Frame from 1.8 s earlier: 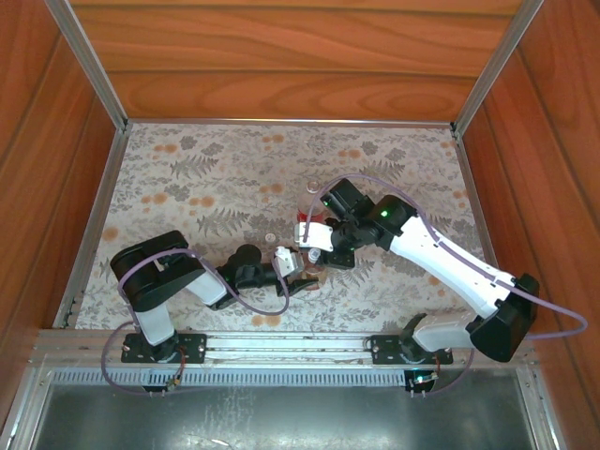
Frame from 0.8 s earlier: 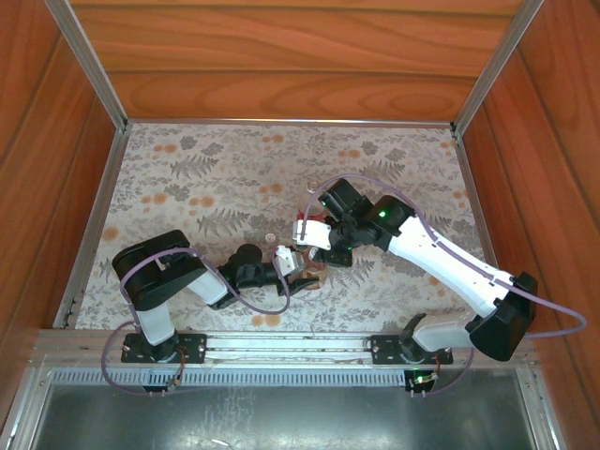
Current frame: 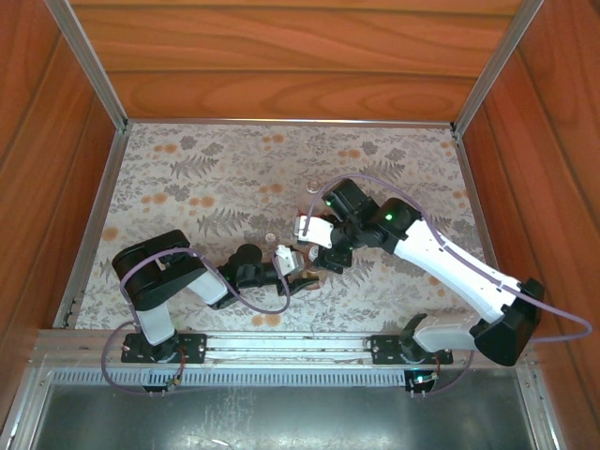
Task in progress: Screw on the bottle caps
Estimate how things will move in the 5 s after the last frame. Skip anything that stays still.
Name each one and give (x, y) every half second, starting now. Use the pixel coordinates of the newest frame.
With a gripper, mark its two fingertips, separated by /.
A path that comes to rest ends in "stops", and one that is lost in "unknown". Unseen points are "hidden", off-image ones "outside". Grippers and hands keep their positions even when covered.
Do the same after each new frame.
amber tea bottle: (313, 269) (313, 267) (316, 263) (318, 262) (320, 262) stops
white bottle cap: (315, 253) (313, 247) (319, 244) (320, 243) (322, 242) stops
robot's left gripper: (312, 257)/(317, 279) (311, 256)/(317, 277) (315, 251)/(322, 271) (320, 249)/(327, 268) (321, 249)/(328, 269) (321, 249)/(328, 269) (321, 250)/(328, 269) stops
robot's right gripper: (312, 267)/(315, 238) (301, 247)/(315, 230) (316, 244)/(334, 238) (323, 237)/(339, 234) (323, 240)/(337, 238) (325, 238)/(335, 237) (327, 238)/(339, 238) (325, 234)/(330, 234) (332, 248)/(333, 248) (327, 234)/(334, 233) (330, 242)/(332, 241)

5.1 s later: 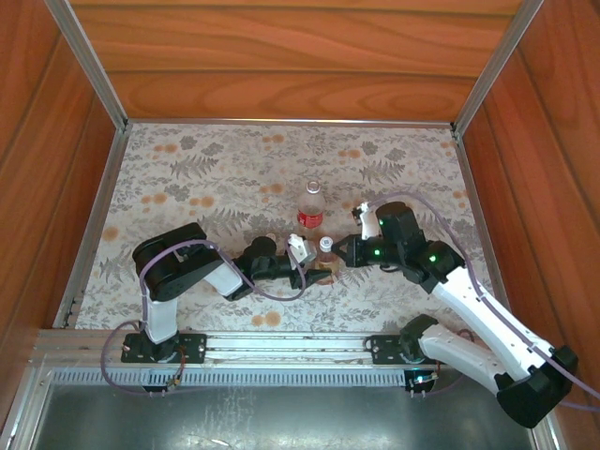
amber tea bottle: (324, 263) (324, 262) (324, 262) (324, 262) (324, 263) (321, 265) (314, 271) (310, 276) (309, 276) (305, 265) (301, 253)
white bottle cap: (326, 244) (326, 243) (326, 243) (326, 243) (326, 244) (322, 245) (318, 250) (316, 254) (315, 254) (313, 244) (315, 239)
robot's left gripper: (324, 253)/(330, 272) (324, 252)/(330, 271) (324, 252)/(330, 271) (324, 252)/(330, 270) (324, 254)/(329, 272) (321, 254)/(327, 272) (313, 263)/(317, 281) (312, 266)/(314, 285) (310, 267)/(312, 286) (305, 254)/(311, 273) (296, 240)/(307, 258)
robot's right gripper: (331, 249)/(333, 249) (328, 235)/(335, 234) (330, 246)/(332, 246) (326, 236)/(333, 236) (329, 240)/(331, 240) (328, 250)/(340, 246) (320, 263)/(324, 239) (314, 262)/(315, 243) (312, 259)/(313, 249) (309, 250)/(312, 241) (314, 238)/(322, 235)

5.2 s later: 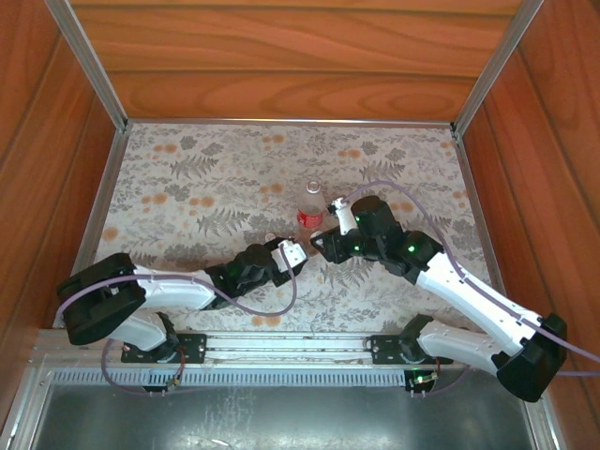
amber tea bottle: (300, 249) (292, 256) (288, 261) (287, 264) (286, 262) (286, 253) (288, 260) (290, 265) (291, 266) (293, 260) (295, 252)
white bottle cap: (317, 239) (308, 251) (305, 257) (304, 262) (303, 258) (304, 247) (306, 257) (307, 263) (307, 264) (310, 257) (312, 248)
robot's left gripper: (296, 240)/(306, 257) (287, 248)/(294, 268) (285, 256)/(290, 277) (285, 257)/(289, 278) (283, 255)/(288, 275) (277, 238)/(285, 256) (280, 242)/(286, 262) (289, 257)/(292, 277) (290, 259)/(293, 280) (284, 245)/(289, 264) (288, 240)/(292, 258)
robot's right gripper: (311, 242)/(325, 236) (314, 262)/(324, 238) (313, 269)/(314, 247) (305, 271)/(305, 255) (302, 265)/(304, 254) (301, 247)/(309, 246) (306, 255)/(321, 241) (312, 275)/(313, 255) (310, 272)/(309, 261) (305, 260)/(311, 253) (307, 252)/(324, 247)

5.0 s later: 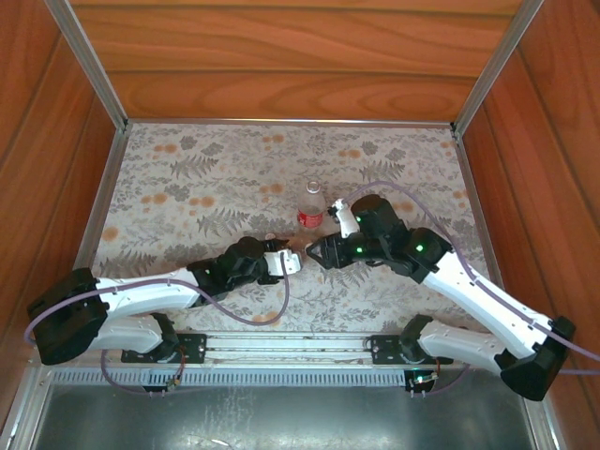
amber tea bottle: (295, 252) (294, 266) (294, 268) (294, 270) (294, 268) (293, 259) (290, 262) stops
white bottle cap: (312, 248) (311, 264) (311, 266) (311, 268) (311, 264) (309, 254) (306, 259) (305, 263) stops
robot's left gripper: (287, 240)/(292, 259) (292, 261)/(295, 281) (294, 268)/(296, 287) (295, 267)/(296, 286) (293, 265)/(295, 285) (286, 249)/(290, 268) (286, 255)/(290, 274) (290, 263)/(292, 283) (290, 266)/(292, 286) (284, 260)/(288, 279) (285, 250)/(290, 268)
robot's right gripper: (307, 253)/(324, 246) (320, 279)/(323, 254) (312, 279)/(312, 262) (310, 278)/(309, 262) (309, 274)/(309, 263) (300, 257)/(309, 253) (304, 267)/(315, 245) (309, 280)/(307, 259) (304, 275)/(302, 262) (300, 269)/(300, 259) (302, 256)/(310, 254)

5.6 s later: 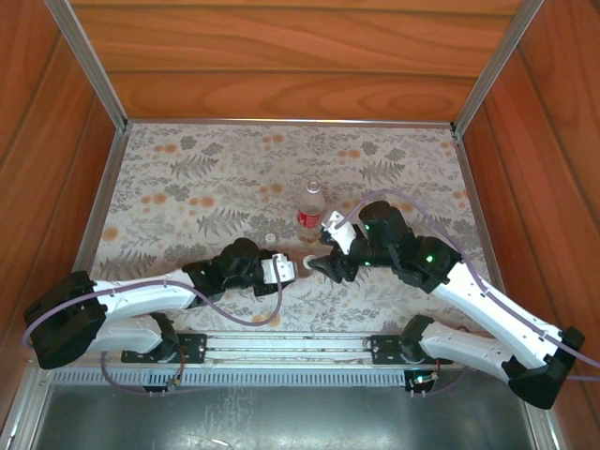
amber tea bottle: (293, 264) (294, 272) (294, 276) (292, 270) (291, 260) (293, 257) (295, 257) (317, 248) (354, 222) (363, 197) (363, 188)
white bottle cap: (310, 262) (312, 271) (312, 275) (309, 268) (307, 255) (308, 250) (310, 247) (311, 246) hidden hidden hidden
robot's left gripper: (291, 260)/(294, 279) (296, 272)/(297, 290) (297, 277)/(297, 295) (293, 272)/(294, 291) (286, 253)/(290, 271) (289, 250)/(294, 268) (290, 251)/(295, 269) (288, 243)/(299, 278) (283, 238)/(297, 272) (277, 234)/(294, 265) (275, 231)/(294, 262)
robot's right gripper: (309, 265)/(320, 243) (315, 283)/(316, 267) (312, 283)/(313, 269) (308, 276)/(310, 266) (303, 249)/(312, 245) (298, 256)/(313, 245) (298, 249)/(305, 242) (316, 245)/(325, 239) (359, 203)/(370, 201) (365, 170)/(376, 170) (361, 168)/(373, 167)

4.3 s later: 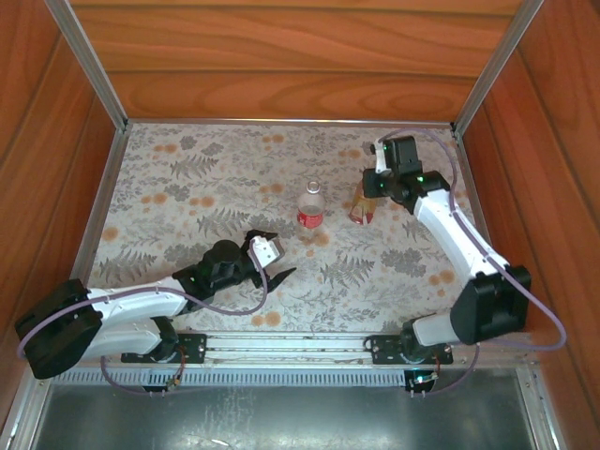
amber tea bottle: (364, 202) (363, 189) stops
clear bottle with red label: (310, 210) (310, 210) (310, 210) (310, 210) (310, 210) (310, 210) (310, 210) (312, 211) (312, 210) (290, 212) (254, 216)
robot's left gripper: (277, 235)/(294, 267) (277, 232)/(296, 263) (266, 229)/(287, 257) (266, 229)/(288, 255) (288, 212)/(308, 239) (298, 199)/(318, 225) (306, 195)/(322, 217) (310, 198)/(324, 220) (311, 200)/(323, 219) (291, 189)/(305, 207) (247, 196)/(265, 214)
robot's right gripper: (364, 181)/(375, 180) (362, 169)/(373, 168) (359, 166)/(381, 163) (358, 193)/(381, 187) (359, 208)/(383, 202) (357, 212)/(381, 206) (357, 212)/(380, 207) (357, 212)/(380, 207) (359, 211)/(388, 207) (352, 208)/(380, 205) (302, 232)/(328, 221)

